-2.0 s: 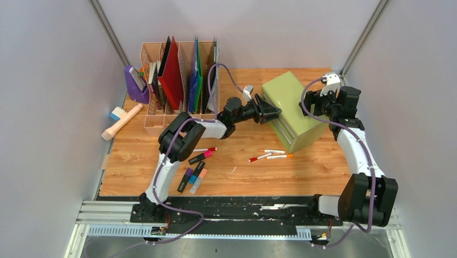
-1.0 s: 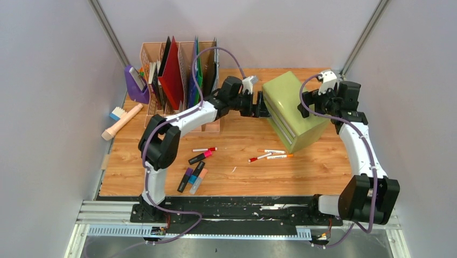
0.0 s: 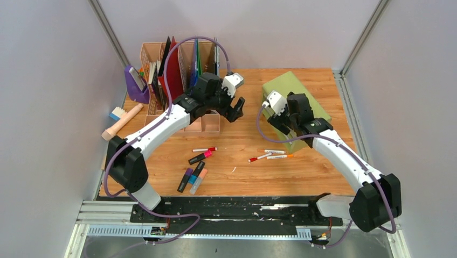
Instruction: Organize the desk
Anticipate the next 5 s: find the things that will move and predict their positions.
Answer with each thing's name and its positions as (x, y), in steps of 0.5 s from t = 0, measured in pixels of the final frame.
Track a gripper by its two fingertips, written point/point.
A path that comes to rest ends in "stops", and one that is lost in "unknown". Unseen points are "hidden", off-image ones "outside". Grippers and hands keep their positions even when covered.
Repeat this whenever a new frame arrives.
robot's left gripper: (229, 101)/(242, 114) (242, 103)/(255, 111) (263, 108)/(270, 104) (272, 105)/(277, 101) (273, 112)/(277, 107) (280, 108)/(281, 104) (282, 108)/(281, 105) (283, 109)/(282, 107) (282, 110)/(282, 108) (280, 113)/(280, 111) (277, 115)/(277, 115)
robot's right gripper: (284, 123)/(297, 107) (299, 130)/(309, 119) (307, 108)/(325, 97) (308, 98)/(327, 91) (304, 98)/(321, 92) (301, 97)/(317, 91) stops

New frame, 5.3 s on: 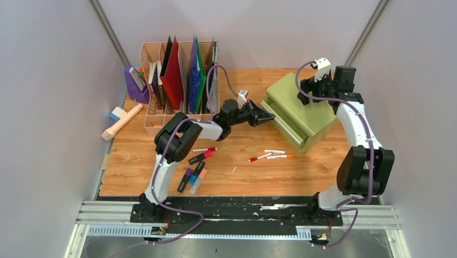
pink-capped black highlighter: (201, 158) (201, 158) (201, 158) (201, 158) (201, 158) hidden (201, 158) (201, 158) (201, 158) (205, 145) hidden
robot's left gripper: (275, 117)/(275, 117) (268, 127)/(268, 127) (262, 141)/(263, 141) (249, 131)/(259, 138) (215, 139)/(221, 154) (185, 155)/(191, 171) (189, 154)/(192, 165) (192, 156)/(195, 165) (194, 159)/(195, 163) (197, 149)/(199, 153) (219, 118)/(219, 124)
robot's right gripper: (299, 96)/(315, 89) (299, 96)/(315, 89) (300, 97)/(316, 90) (296, 98)/(312, 89) (258, 134)/(266, 116) (250, 158)/(254, 140) (250, 156)/(254, 139) (250, 155)/(255, 138) (250, 155)/(255, 138) (251, 152)/(257, 136) (279, 115)/(294, 104)

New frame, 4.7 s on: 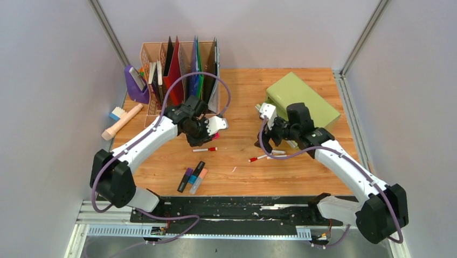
pink-capped black highlighter: (206, 139) hidden hidden hidden hidden hidden hidden (277, 121) stops
purple-capped black highlighter: (185, 180) (185, 180) (185, 180) (185, 180) (185, 180) (185, 180) (185, 180) (185, 180) (183, 180) (181, 178) (180, 172)
robot's left gripper: (200, 141)/(201, 145) (233, 108)/(233, 114) (261, 107)/(258, 112) (270, 106)/(267, 110) (275, 99)/(267, 111) (248, 101)/(242, 122) (197, 149)/(196, 169) (186, 165)/(186, 184) (184, 165)/(185, 184) (176, 169)/(176, 184) (173, 173)/(174, 177)
robot's right gripper: (255, 144)/(263, 128) (287, 111)/(303, 102) (302, 107)/(321, 101) (313, 106)/(332, 103) (313, 106)/(332, 104) (311, 107)/(330, 104) (309, 108)/(326, 104) (307, 110)/(324, 106) stops

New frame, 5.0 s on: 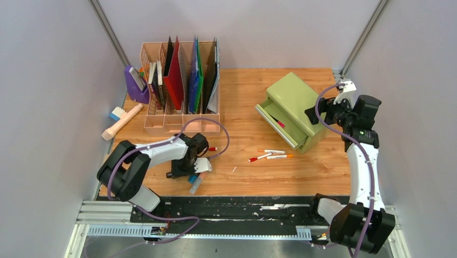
purple-capped black highlighter: (179, 173) (187, 159) hidden hidden hidden hidden (279, 115) stops
robot's left gripper: (173, 173)/(174, 177) (181, 159)/(182, 163) (205, 120)/(206, 124) (254, 99)/(253, 103) (273, 103)/(270, 107) (273, 94)/(266, 110) (239, 103)/(236, 124) (203, 153)/(203, 173) (194, 162)/(196, 180) (192, 162)/(195, 178) (192, 165)/(193, 175)

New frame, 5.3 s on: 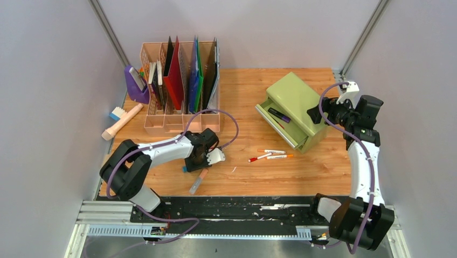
blue-capped black highlighter: (195, 166) (197, 153) hidden hidden hidden hidden hidden (277, 118) stops
orange-capped grey highlighter: (199, 182) (199, 182) (199, 182) (199, 182) (199, 182) (199, 182) (199, 182) (198, 181) (196, 178) (194, 175) (196, 168)
robot's left gripper: (189, 165)/(190, 171) (192, 152)/(193, 157) (225, 117)/(224, 123) (262, 104)/(260, 109) (277, 101)/(270, 110) (267, 97)/(258, 114) (221, 140)/(219, 161) (200, 166)/(204, 184) (198, 168)/(202, 183) (197, 168)/(199, 176) (199, 167)/(200, 171)

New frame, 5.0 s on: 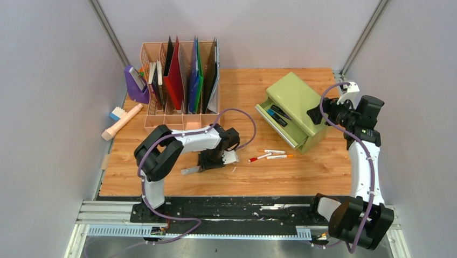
orange-capped grey highlighter: (196, 170) (207, 152) (218, 129) hidden (275, 109) hidden hidden hidden hidden hidden hidden
robot's left gripper: (199, 167)/(200, 171) (211, 149)/(212, 154) (236, 107)/(236, 112) (273, 102)/(271, 107) (281, 108)/(277, 114) (280, 101)/(272, 118) (251, 95)/(251, 117) (196, 108)/(205, 129) (169, 108)/(187, 123) (166, 114)/(185, 126) (169, 116)/(187, 129)
robot's right gripper: (308, 111)/(324, 109) (308, 111)/(324, 109) (308, 111)/(323, 110) (317, 110)/(333, 110) (321, 110)/(338, 110) (319, 110)/(335, 110) (300, 113)/(315, 107) (264, 128)/(274, 114) (240, 148)/(245, 133) (239, 152)/(245, 136) (243, 149)/(249, 133)

